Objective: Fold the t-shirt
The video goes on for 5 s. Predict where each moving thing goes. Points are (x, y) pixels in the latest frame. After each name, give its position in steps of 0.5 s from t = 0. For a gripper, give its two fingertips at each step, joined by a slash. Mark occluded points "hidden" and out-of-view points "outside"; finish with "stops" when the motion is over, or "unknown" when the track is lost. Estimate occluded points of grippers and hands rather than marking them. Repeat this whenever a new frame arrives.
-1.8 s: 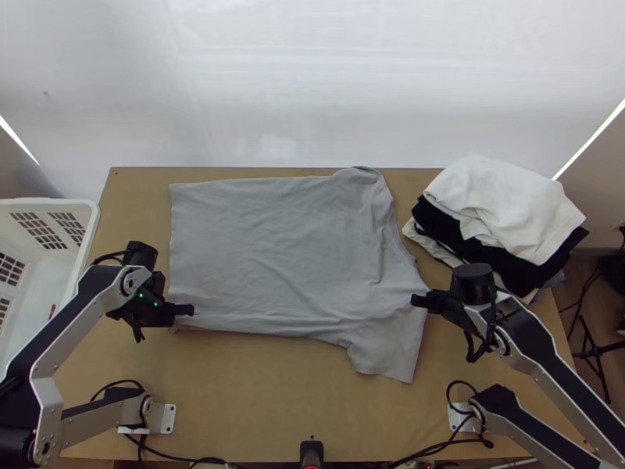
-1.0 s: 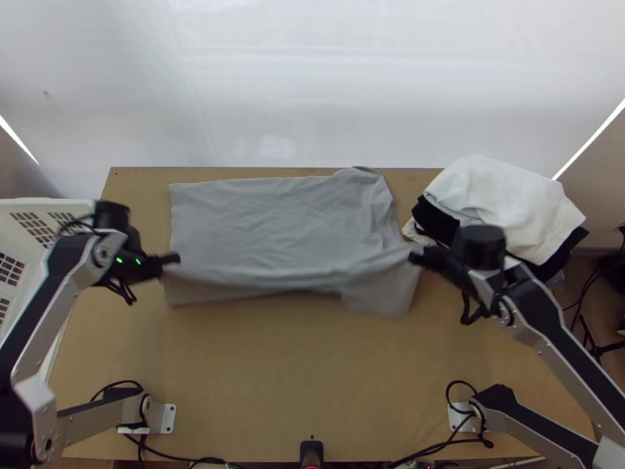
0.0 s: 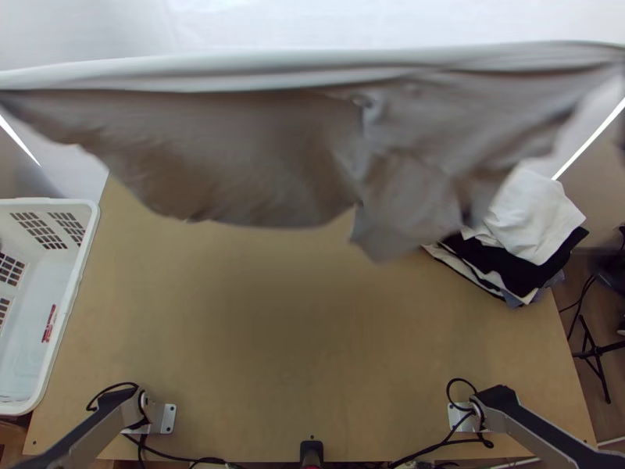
gray t-shirt: (322, 137) (317, 295) (310, 363) (311, 372) (305, 358) (298, 343) (293, 323) (291, 316) (292, 321) (292, 325) (292, 328)
robot's left gripper: outside outside (57, 279)/(57, 279) (126, 298)/(126, 298) (145, 264)/(145, 264) (161, 234)/(161, 234) (162, 216)/(162, 216) (162, 222)/(162, 222) (167, 232)/(167, 232) (159, 246)/(159, 246) (171, 269)/(171, 269)
robot's right gripper: outside outside (554, 264)/(554, 264) (470, 271)/(470, 271) (426, 240)/(426, 240) (400, 218)/(400, 218) (394, 197)/(395, 197) (401, 194)/(402, 194) (405, 218)/(405, 218) (413, 243)/(414, 243) (413, 267)/(415, 267)

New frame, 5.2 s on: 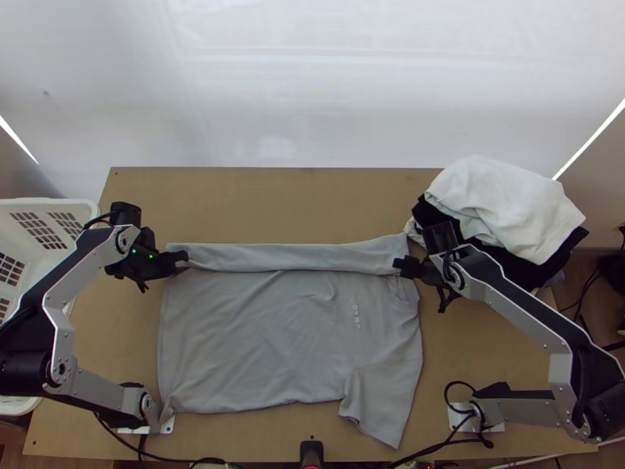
robot's left gripper: (169, 276)/(175, 274) (149, 270)/(179, 263) (147, 264)/(178, 257) (149, 270)/(181, 263) (151, 273)/(183, 265) (150, 273)/(182, 267) (159, 309)/(189, 321) (169, 352)/(191, 377) (167, 378)/(183, 410) (168, 388)/(181, 419) (181, 400)/(181, 400)
robot's right gripper: (407, 269)/(425, 274) (415, 308)/(447, 317) (410, 359)/(445, 368) (402, 384)/(437, 389) (398, 379)/(428, 383) (401, 378)/(417, 378) (411, 378)/(412, 378) (413, 377)/(413, 377) (413, 376)/(413, 376) (412, 373)/(412, 373) (412, 370)/(412, 370)

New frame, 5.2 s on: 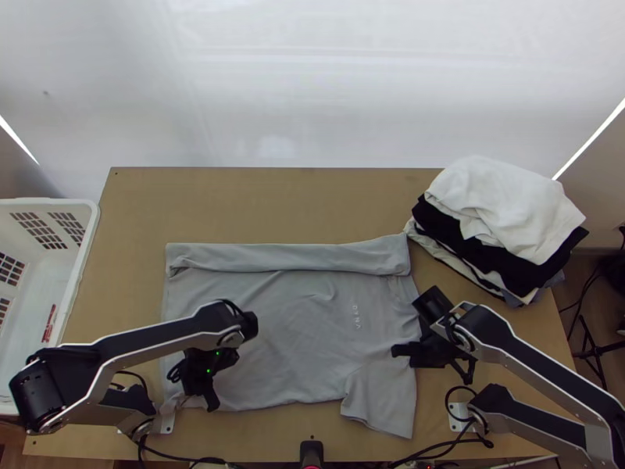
gray t-shirt: (292, 327) (293, 322) (292, 310) (290, 298) (289, 286) (288, 282) (288, 278) stops
robot's left gripper: (185, 396)/(185, 396) (187, 373)/(187, 373) (183, 353)/(183, 353) (180, 318)/(180, 318) (183, 284)/(183, 284) (189, 262)/(189, 262) (187, 253)/(187, 253) (197, 258)/(209, 261) (173, 244)/(192, 241) (147, 276)/(170, 270) (151, 282)/(173, 276)
robot's right gripper: (410, 366)/(410, 366) (412, 347)/(412, 347) (415, 332)/(415, 332) (415, 307)/(415, 307) (411, 287)/(411, 287) (405, 266)/(405, 266) (395, 245)/(395, 245) (377, 226)/(408, 236) (386, 222)/(420, 232) (389, 232)/(423, 244) (389, 239)/(423, 251)

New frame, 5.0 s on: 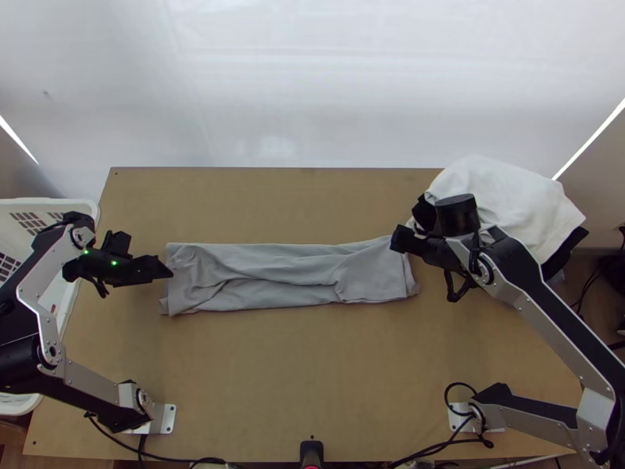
gray t-shirt: (287, 276) (287, 276) (287, 276) (287, 276) (286, 274) (261, 274) (247, 273) (260, 269) (279, 271) (290, 272) (298, 273)
robot's left gripper: (151, 282)/(173, 276) (160, 281)/(181, 274) (165, 280)/(186, 274) (170, 283)/(188, 277) (179, 276)/(179, 276) (143, 275)/(143, 275) (138, 264)/(138, 264) (180, 244)/(180, 244) (236, 257)/(236, 257) (286, 264)/(286, 264) (321, 266)/(323, 266)
robot's right gripper: (389, 239)/(423, 251) (390, 240)/(424, 253) (391, 241)/(425, 253) (392, 240)/(426, 253) (396, 238)/(430, 251) (400, 240)/(434, 253) (401, 240)/(435, 253) (408, 239)/(442, 253) (411, 236)/(445, 251) (414, 235)/(447, 250) (416, 236)/(449, 252)

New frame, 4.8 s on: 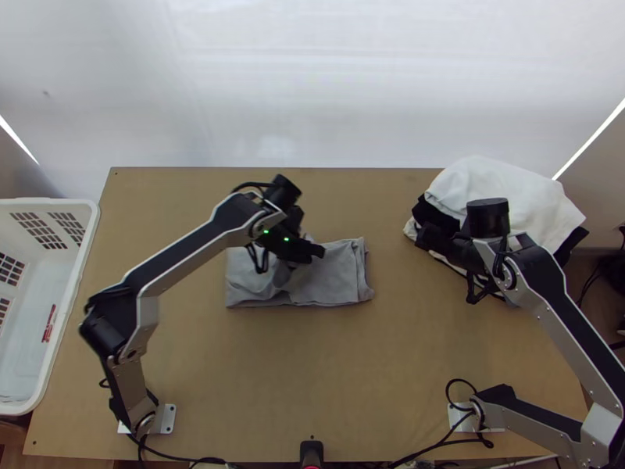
gray t-shirt: (296, 273) (301, 274) (301, 274) (301, 274) (301, 274) (301, 274) (301, 274) (301, 273) (303, 271) (307, 271) (310, 272)
robot's left gripper: (310, 264)/(310, 264) (337, 254)/(364, 262) (305, 229)/(335, 238) (289, 244)/(317, 261) (319, 266)/(344, 288) (323, 272)/(348, 294) (327, 279)/(329, 281) (324, 263)/(324, 264) (333, 250)/(333, 250) (357, 249)/(357, 249) (367, 262)/(390, 280)
robot's right gripper: (415, 235)/(448, 251) (417, 238)/(449, 254) (410, 244)/(442, 259) (407, 243)/(439, 258) (410, 241)/(441, 257) (422, 238)/(453, 255) (434, 240)/(464, 258) (437, 240)/(467, 259) (435, 244)/(464, 263) (433, 253)/(462, 272) (435, 252)/(464, 270)

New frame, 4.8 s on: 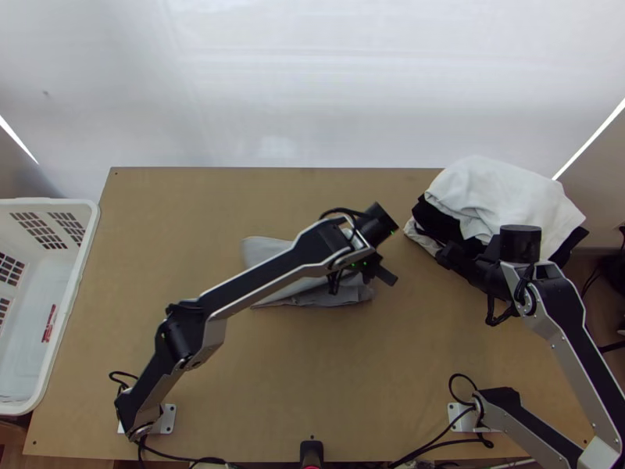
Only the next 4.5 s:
gray t-shirt: (310, 272) (311, 273) (311, 273) (311, 273) (311, 273) (307, 272) (333, 245) (408, 182) (452, 117) (496, 108)
robot's left gripper: (370, 262)/(371, 263) (365, 248)/(394, 268) (298, 188)/(333, 198) (245, 161)/(282, 165) (230, 156)/(268, 160) (224, 158)/(262, 162) (219, 159)/(257, 162) (215, 160)/(252, 163) stops
robot's right gripper: (434, 253)/(463, 271) (430, 249)/(458, 268) (379, 259)/(405, 278) (357, 260)/(383, 274) (348, 267)/(374, 279) (325, 270)/(344, 276) (352, 233)/(355, 235) (401, 162)/(404, 165) (456, 92)/(457, 96) (504, 83)/(504, 88)

